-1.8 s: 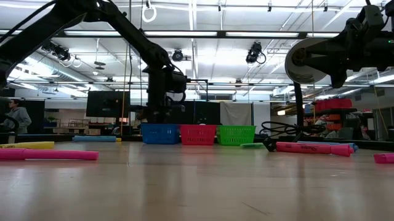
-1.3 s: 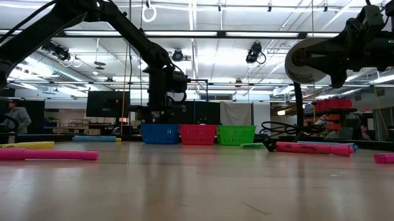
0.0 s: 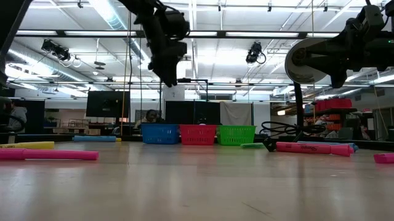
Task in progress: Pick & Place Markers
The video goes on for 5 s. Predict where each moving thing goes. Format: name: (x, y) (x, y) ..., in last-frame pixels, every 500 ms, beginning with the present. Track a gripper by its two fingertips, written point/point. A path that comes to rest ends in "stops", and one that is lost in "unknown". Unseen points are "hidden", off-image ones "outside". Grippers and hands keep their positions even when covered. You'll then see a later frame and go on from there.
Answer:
robot's left gripper: (170, 86)/(174, 84) (168, 72)/(165, 66) (194, 40)/(192, 30) (212, 14)/outside outside outside outside stops
robot's right gripper: (305, 52)/(302, 62) (305, 52)/(302, 62) (305, 52)/(302, 62) (305, 52)/(302, 62) (305, 52)/(302, 62) (305, 52)/(302, 62) (305, 50)/(302, 60) (314, 11)/(308, 24) outside outside outside

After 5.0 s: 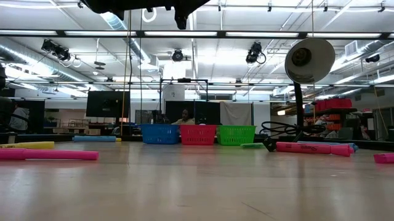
robot's right gripper: outside outside outside outside outside outside/(386, 28) outside outside outside outside outside

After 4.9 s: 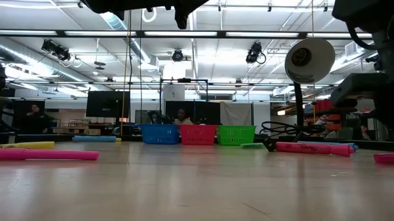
purple marker: hidden hidden hidden (369, 35) (337, 10) (286, 6) (251, 1) hidden hidden hidden (232, 0)
robot's right gripper: outside outside outside (388, 54)/(383, 55) (340, 18)/(337, 18) (285, 10)/(283, 10) (249, 2)/(247, 2) outside outside outside outside

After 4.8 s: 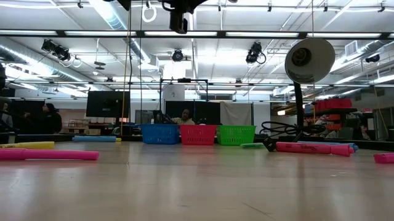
purple marker: (232, 0) hidden hidden hidden (200, 2) (179, 11) (168, 28) (166, 41) (164, 55) (163, 66) (164, 76)
robot's left gripper: outside outside outside (217, 3)/outside (196, 3)/outside (182, 16)/(183, 13) (164, 34)/(166, 32) (157, 47)/(159, 45) (159, 58)/(161, 58) (160, 75)/(163, 74) (161, 84)/(163, 84)
robot's right gripper: outside outside (229, 0)/outside outside outside outside outside outside outside outside outside

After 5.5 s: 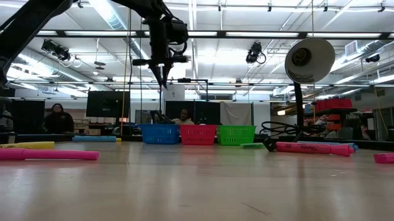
purple marker: (164, 85) (168, 94) (170, 105) (166, 115) hidden hidden hidden hidden hidden hidden hidden
robot's left gripper: (162, 87)/(164, 87) (164, 99)/(167, 99) (168, 103)/(170, 103) (165, 118)/(168, 118) (161, 132)/(163, 132) (158, 134)/(167, 134) (160, 121)/(176, 119) (163, 85)/(177, 82) (178, 63)/(192, 53) (192, 31)/(201, 13) outside

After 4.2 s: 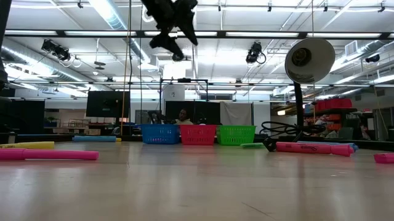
robot's left gripper: (184, 56)/(197, 43) (198, 5)/outside outside outside outside outside outside outside outside outside outside
robot's right gripper: outside outside outside outside/(233, 3) (241, 41)/(233, 50) (243, 77)/(233, 83) (264, 116)/(249, 117) (266, 124)/(249, 125) (265, 141)/(248, 141) (260, 149)/(247, 147) (254, 148)/(252, 148)

